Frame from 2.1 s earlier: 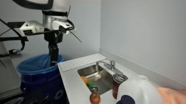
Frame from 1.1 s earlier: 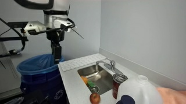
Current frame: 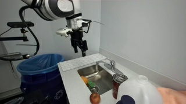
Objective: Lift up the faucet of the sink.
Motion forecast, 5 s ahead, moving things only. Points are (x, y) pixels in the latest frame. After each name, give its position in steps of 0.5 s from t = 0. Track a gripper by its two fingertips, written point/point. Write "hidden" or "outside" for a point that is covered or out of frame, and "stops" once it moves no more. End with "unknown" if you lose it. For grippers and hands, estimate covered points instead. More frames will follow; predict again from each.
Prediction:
gripper: (84, 56)/(77, 53) (85, 55)/(78, 52) (97, 51)/(90, 47) (107, 57)/(100, 53) (112, 62)/(104, 59) (114, 66)/(107, 62) (113, 66)/(106, 62) (113, 63)/(106, 60) (115, 58)/(108, 55) (116, 57)/(108, 54) (117, 56)/(109, 54)

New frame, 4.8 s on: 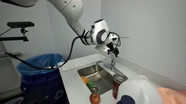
gripper: (116, 57)/(109, 54) (117, 56)/(110, 54) (117, 57)/(110, 54) (115, 53)/(109, 51) (114, 52)/(107, 49) (110, 53)/(104, 50) (100, 48)/(94, 45) (93, 42)/(87, 39) (91, 41)/(85, 37) stops

